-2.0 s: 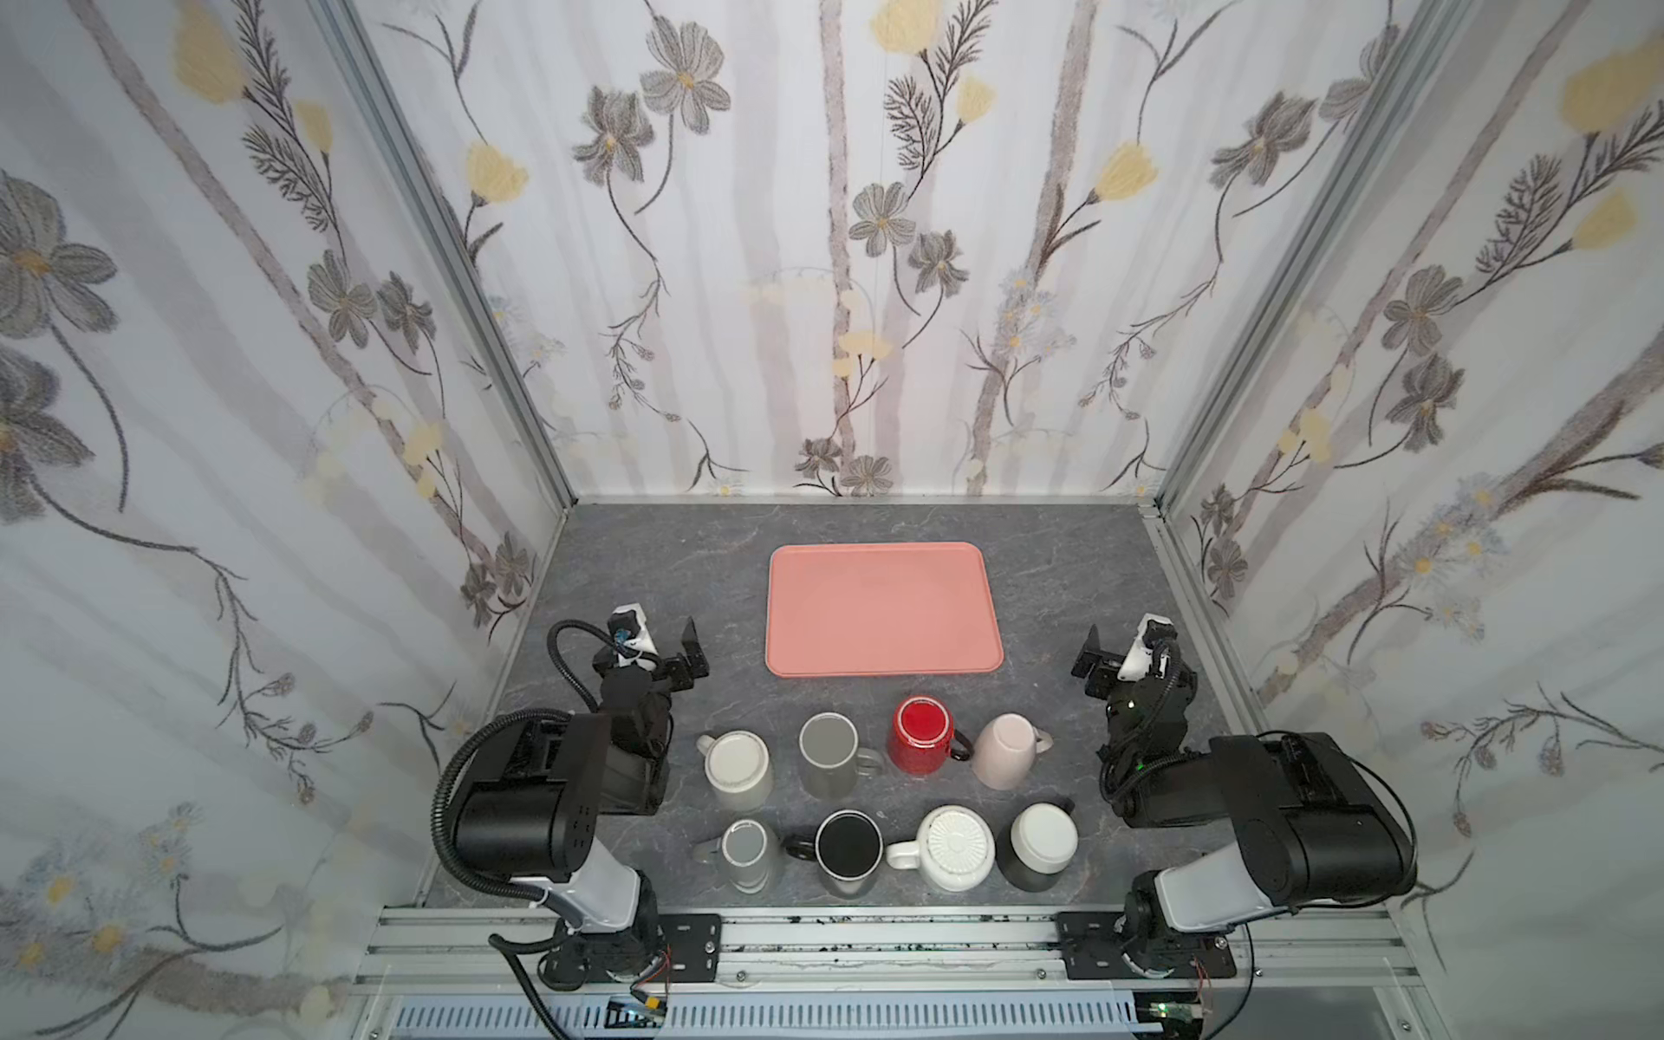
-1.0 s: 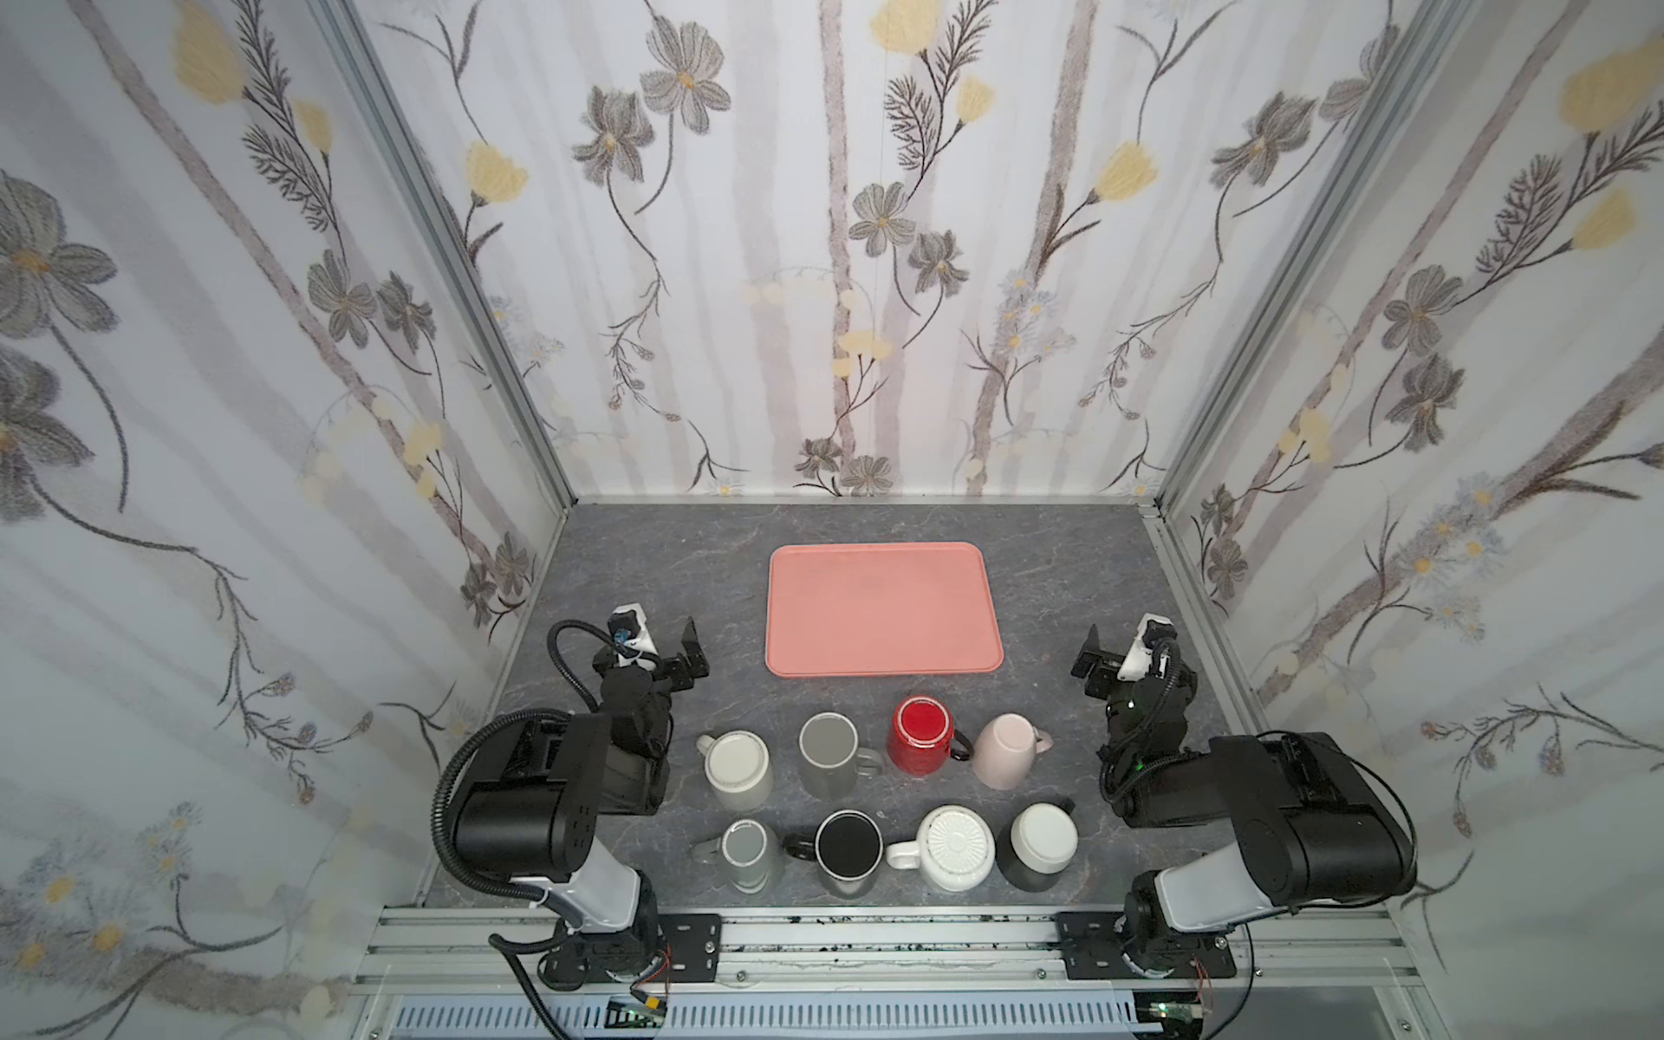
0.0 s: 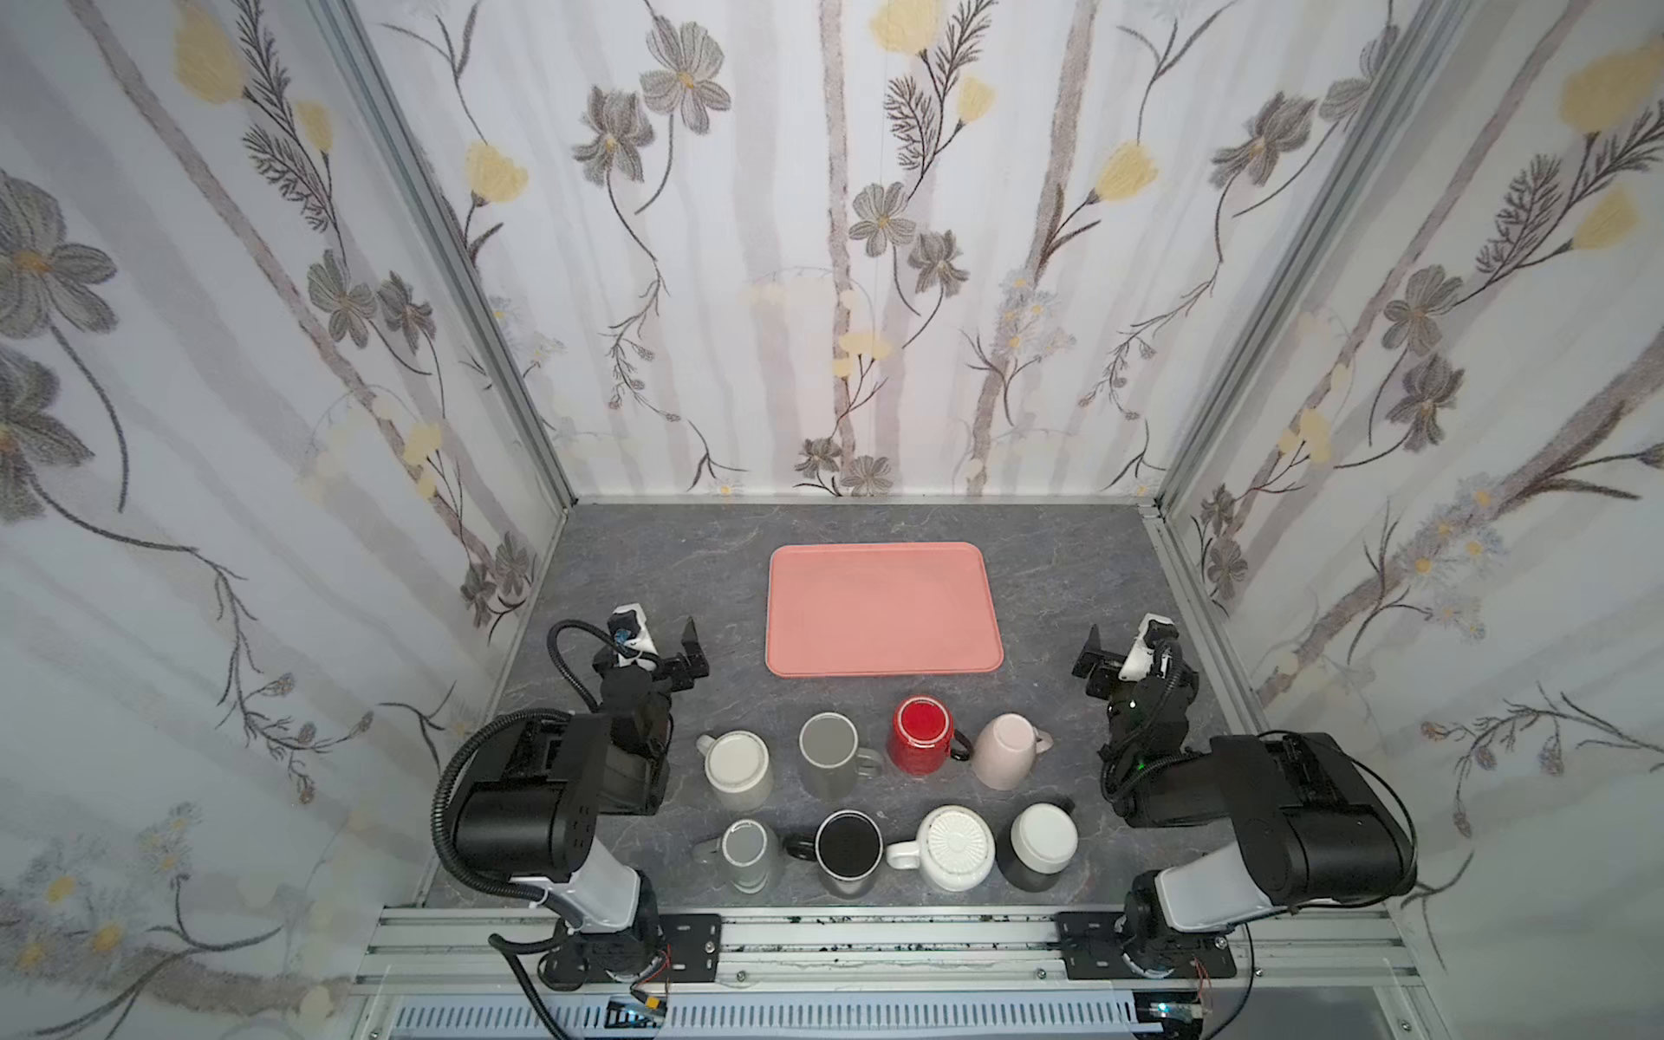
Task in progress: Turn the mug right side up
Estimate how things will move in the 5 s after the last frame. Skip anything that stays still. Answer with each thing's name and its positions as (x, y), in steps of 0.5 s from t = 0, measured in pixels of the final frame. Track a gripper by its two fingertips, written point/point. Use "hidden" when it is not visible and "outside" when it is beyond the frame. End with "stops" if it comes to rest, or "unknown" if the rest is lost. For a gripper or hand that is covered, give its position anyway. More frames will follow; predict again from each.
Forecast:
pale pink mug: (1006, 751) (1006, 751) (1006, 751) (1006, 751) (1006, 751) (1006, 751) (1004, 751) (1004, 751) (986, 742) stops
left gripper: (632, 619)/(692, 619) (595, 588)/(660, 577) (551, 624)/(590, 577) (588, 619)/(614, 575) (741, 601)/(741, 635) (784, 609)/(773, 661) stops
right gripper: (1092, 624)/(1152, 627) (1092, 629)/(1152, 632) (1131, 580)/(1186, 603) (1082, 588)/(1108, 624) (1021, 655)/(1032, 693) (1005, 692)/(1010, 734) (998, 708)/(1004, 752) (991, 718)/(996, 762) (968, 720)/(971, 763) (970, 701)/(977, 745) (972, 697)/(984, 741)

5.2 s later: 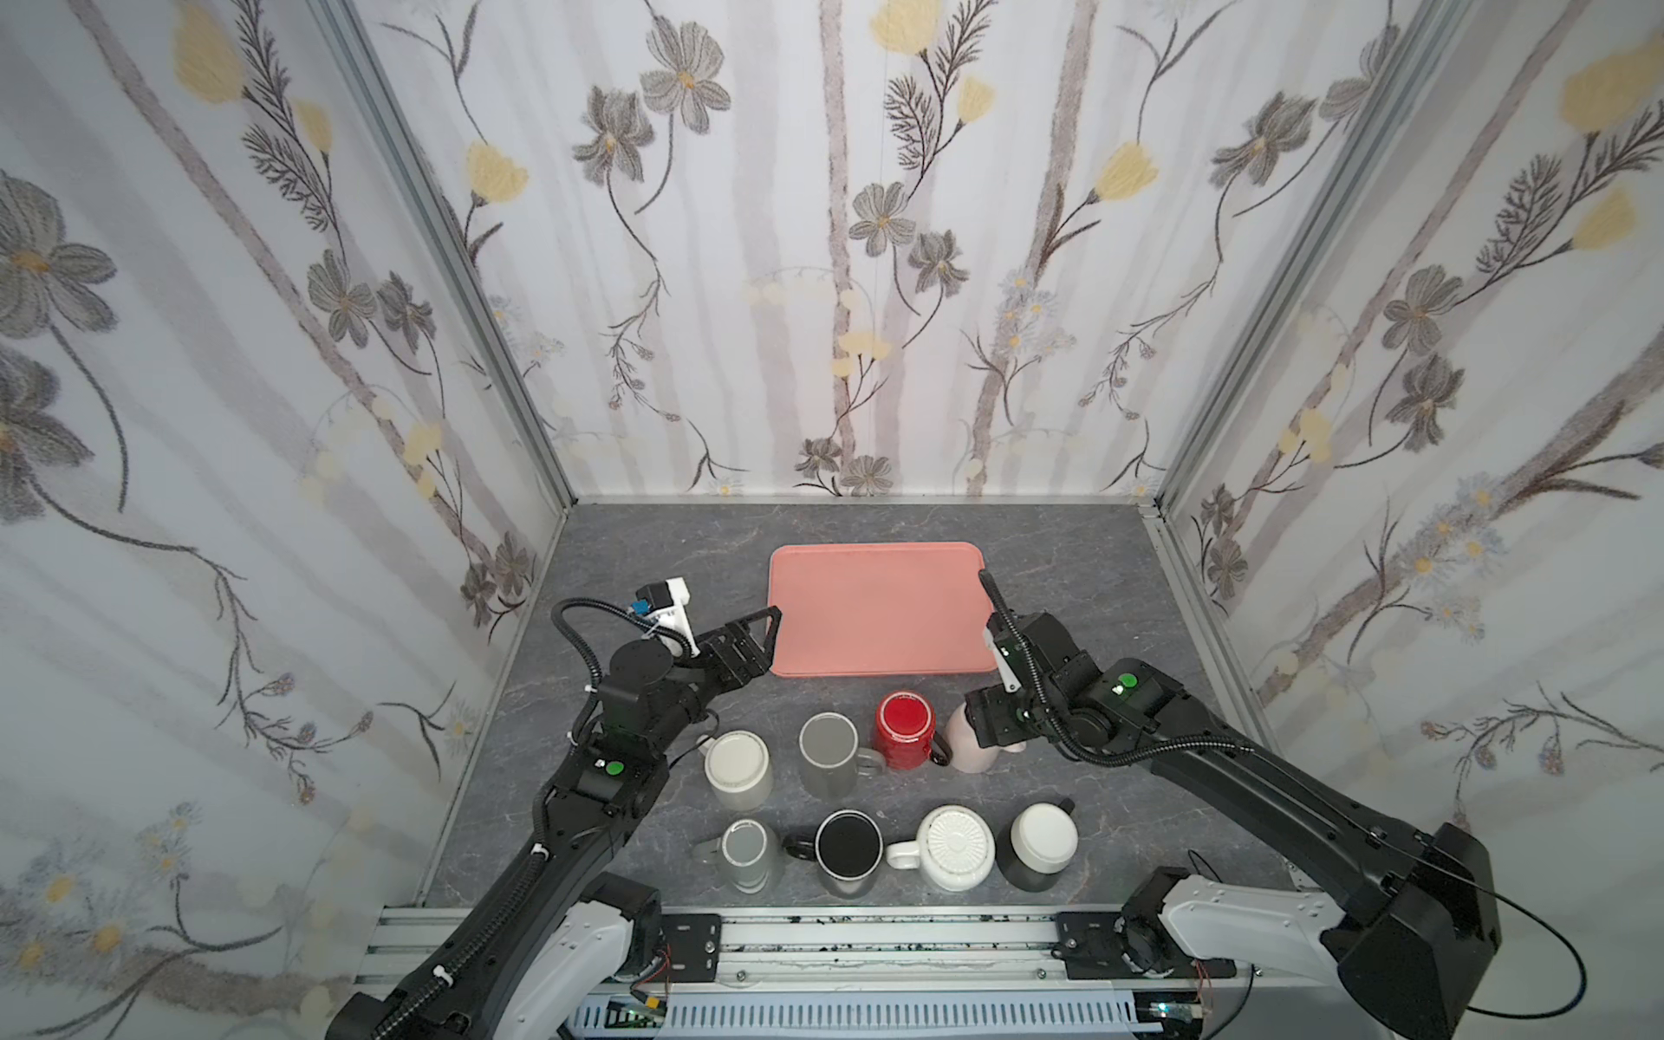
pale pink mug: (975, 736) (973, 729) (970, 719) (970, 720) (970, 718) (970, 716) (967, 715) (962, 715) stops
red mug: (905, 731) (905, 731) (905, 731) (905, 731) (905, 731) (905, 731) (905, 731) (905, 731) (905, 731) (891, 739) (870, 754)
right gripper: (967, 702)/(980, 746) (958, 711)/(972, 753) (960, 694)/(971, 735) (962, 679)/(971, 718) (963, 700)/(973, 739) (964, 721)/(976, 760) (962, 734)/(977, 772) (959, 736)/(976, 772) (966, 736)/(978, 768) (970, 733)/(979, 755) (978, 720)/(985, 736)

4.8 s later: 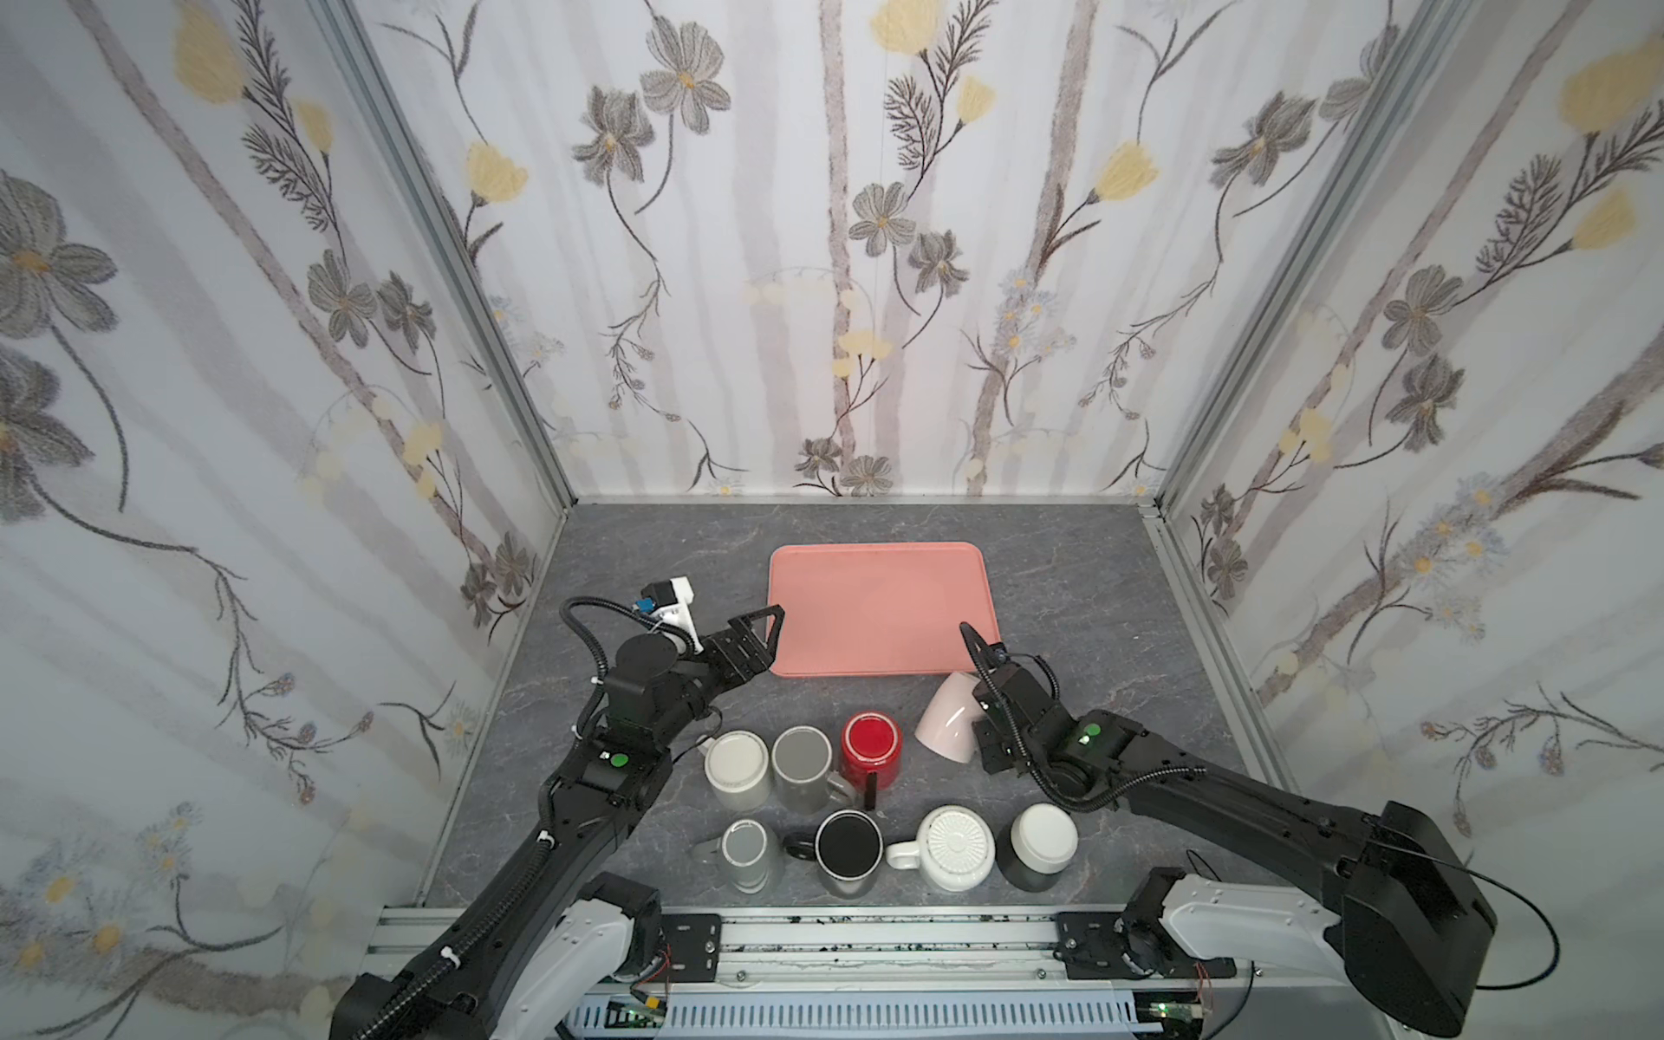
pale pink mug: (954, 718) (950, 685) (925, 600) (891, 535) (889, 532) (893, 539) (888, 540) (876, 529) (845, 494) hidden hidden
left gripper: (783, 608)/(772, 660) (792, 605)/(781, 657) (812, 603)/(796, 657) (835, 612)/(816, 670) (871, 603)/(852, 655) (886, 589)/(866, 644) (883, 581)/(868, 628) (875, 567)/(875, 581) (835, 536)/(844, 541) (789, 565)/(802, 567) (787, 571)/(801, 574)
right gripper: (978, 728)/(985, 744) (974, 696)/(982, 711) (951, 617)/(955, 628) (905, 560)/(905, 572) (896, 564)/(896, 573) (901, 570)/(898, 579) (897, 571)/(893, 582) (903, 571)/(895, 583) (937, 598)/(929, 608) (970, 635)/(962, 643) (984, 644)/(977, 653)

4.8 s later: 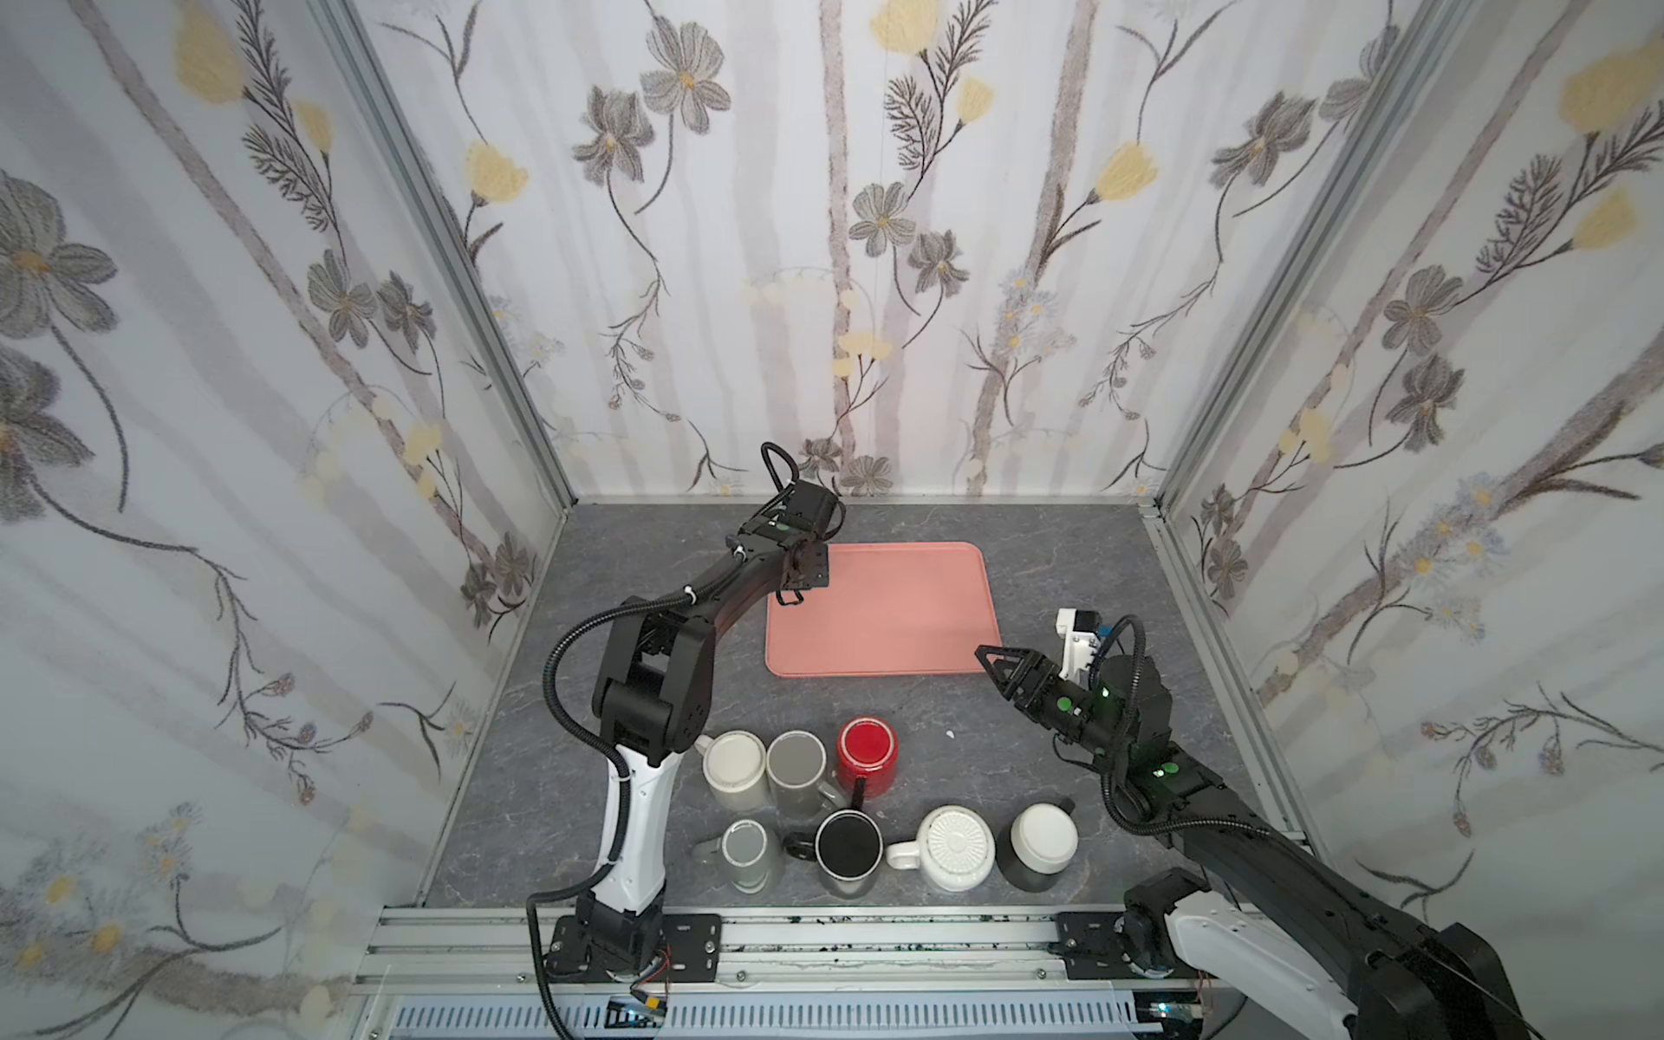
black and white mug: (1037, 848) (1037, 848) (1037, 848) (1037, 848) (1037, 848) (1037, 848) (1037, 848) (1024, 832) (996, 788) (978, 759) (977, 760)
left gripper: (788, 569)/(801, 572) (785, 574)/(802, 577) (776, 573)/(811, 579) (790, 587)/(809, 611) (804, 601)/(807, 642) (812, 612)/(805, 666) stops
right gripper: (983, 645)/(975, 653) (985, 642)/(980, 652) (983, 642)/(976, 653) (990, 680)/(986, 704) (996, 718)/(996, 756) (1006, 758)/(1008, 806) (1017, 796)/(1018, 848) (1004, 792)/(1006, 842) (980, 741)/(979, 788) (990, 673)/(990, 714) (983, 667)/(989, 701)

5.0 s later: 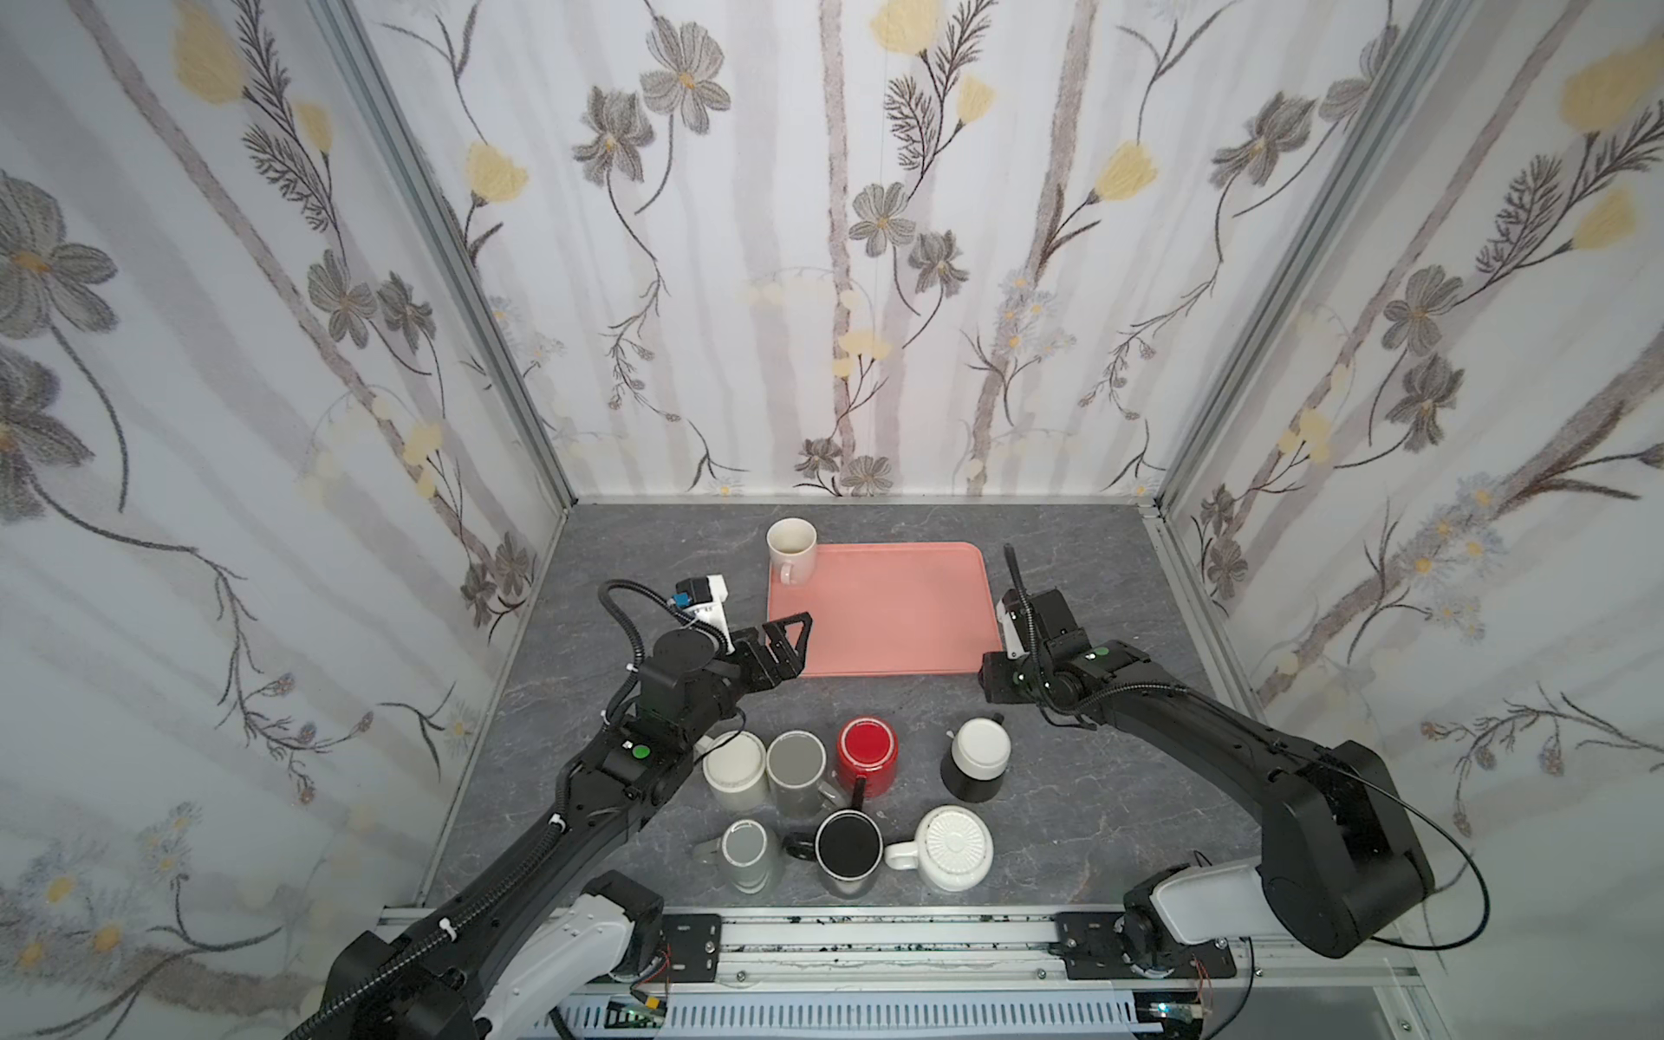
black and white mug: (978, 759) (974, 772) (970, 784) (968, 784) (964, 772) (952, 751) (949, 746) (947, 747) (928, 752) stops
right gripper: (983, 666)/(988, 699) (989, 681)/(998, 720) (995, 696)/(1008, 740) (949, 756)/(973, 798) (938, 763)/(964, 808) (942, 731)/(956, 777) (992, 687)/(998, 730) (996, 700)/(1002, 739) (979, 724)/(994, 767) (964, 745)/(984, 788) (949, 764)/(972, 806)

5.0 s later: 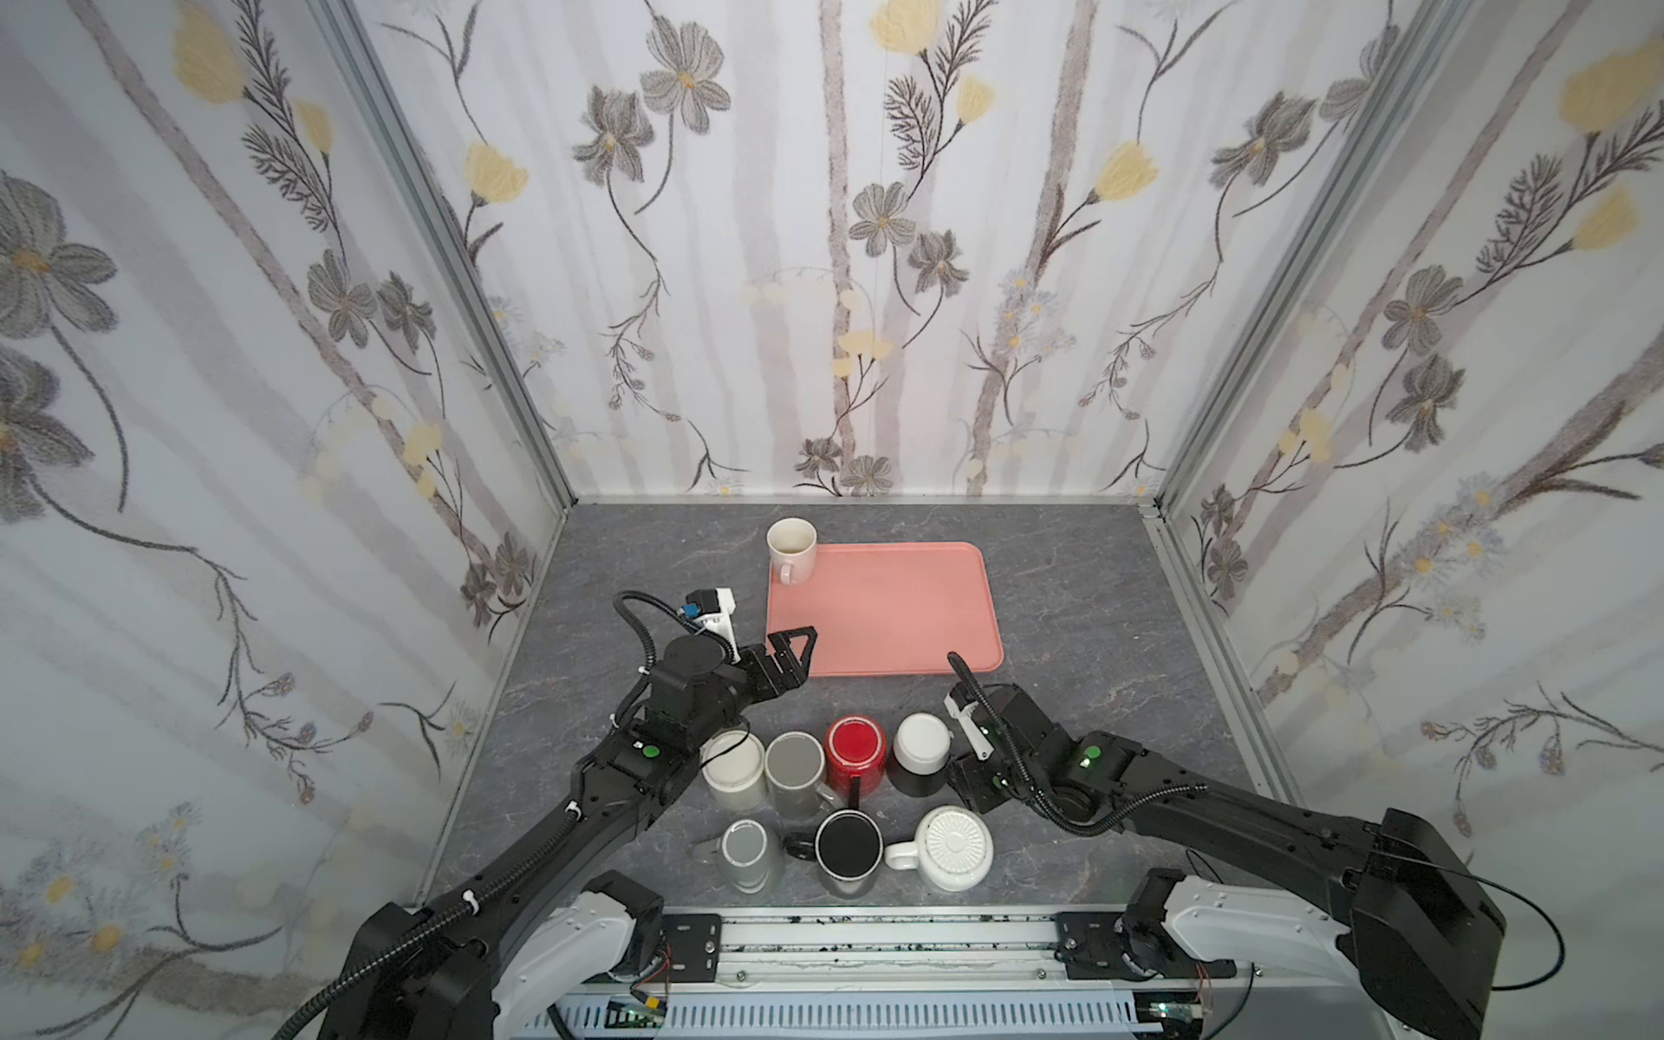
black and white mug: (920, 754) (919, 748) (935, 734) (954, 700) (928, 629) (876, 538) (861, 540) stops
left gripper: (814, 629)/(806, 679) (814, 629)/(806, 679) (817, 632)/(808, 680) (821, 628)/(809, 677) (821, 615)/(816, 650) (819, 601)/(829, 611) (824, 596)/(834, 607) (831, 597)/(839, 608) (837, 585)/(845, 594) (845, 571)/(854, 578) (851, 569)/(863, 573)
right gripper: (949, 764)/(972, 806) (947, 763)/(963, 787) (954, 754)/(966, 771) (964, 729)/(973, 743) (934, 664)/(940, 677) (879, 580)/(881, 593) (863, 587)/(864, 599) (851, 599)/(851, 610) (881, 601)/(874, 616) (938, 618)/(921, 631) (1005, 644)/(979, 651)

